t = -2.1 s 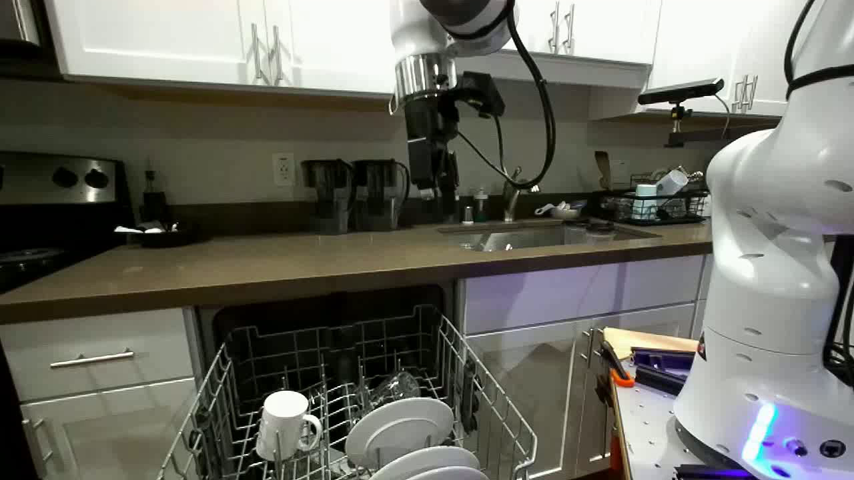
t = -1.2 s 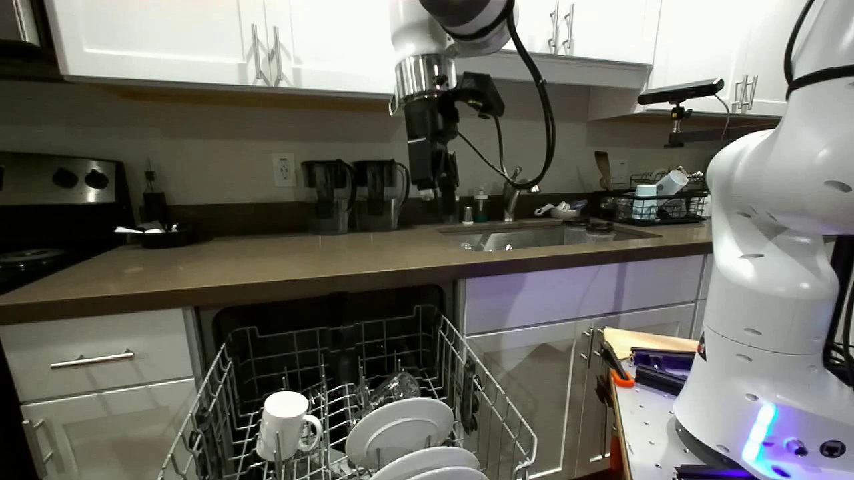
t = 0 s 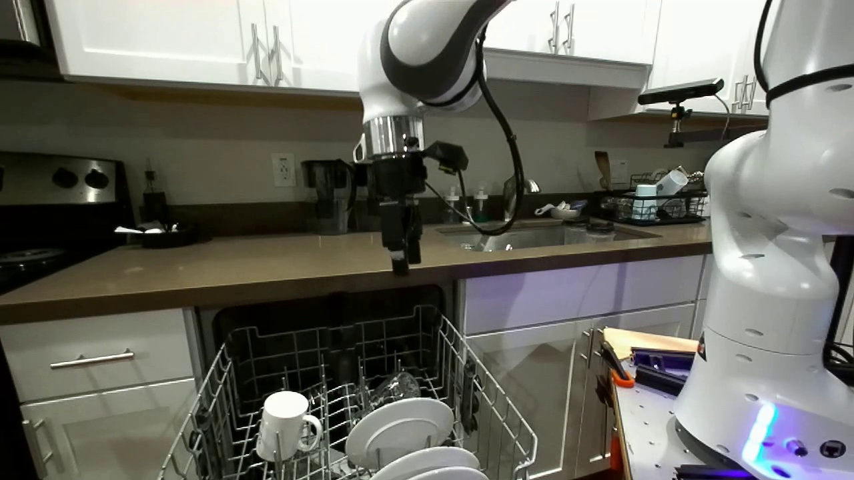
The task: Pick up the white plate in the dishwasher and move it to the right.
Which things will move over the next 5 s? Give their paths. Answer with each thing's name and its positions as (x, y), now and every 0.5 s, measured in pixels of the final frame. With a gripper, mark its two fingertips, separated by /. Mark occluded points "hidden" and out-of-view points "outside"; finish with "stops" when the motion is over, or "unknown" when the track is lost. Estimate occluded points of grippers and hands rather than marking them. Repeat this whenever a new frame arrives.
gripper: (415, 264)/(402, 276) (406, 315)/(401, 335) (410, 328)/(406, 348) (395, 359)/(395, 387) (390, 379)/(395, 406) (384, 404)/(389, 423) (392, 422)/(395, 428) (398, 421)/(402, 432) (405, 429)/(410, 444) (403, 426)/(406, 432) (399, 419)/(401, 424)

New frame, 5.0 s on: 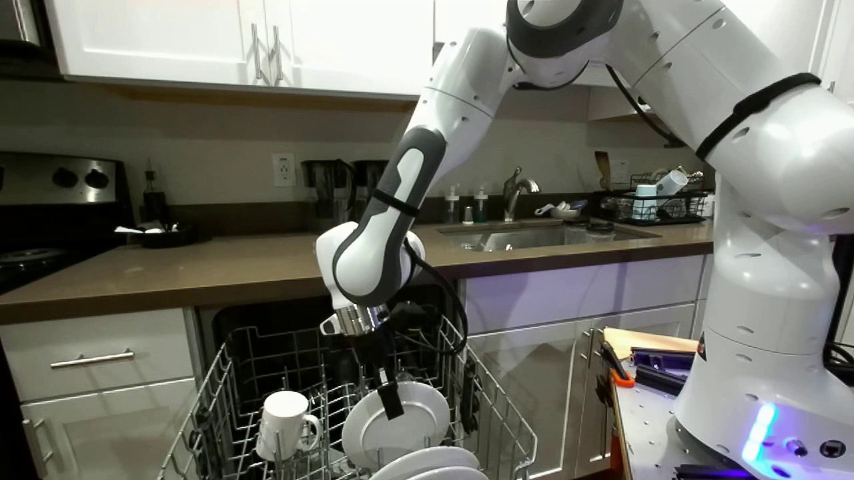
white plate: (395, 428) (390, 418) (383, 408) (370, 393) (352, 377) (325, 389) (296, 406) (285, 422) (286, 436) (288, 449) (286, 461)
gripper: (399, 419)/(401, 424) (393, 407)/(393, 410) (385, 395)/(386, 398) (374, 382)/(374, 385) (357, 365)/(358, 368) (331, 376)/(332, 380) (299, 394)/(299, 398) (288, 409)/(288, 413) (287, 425)/(286, 429) (292, 441)/(291, 445) (296, 415)/(292, 432)

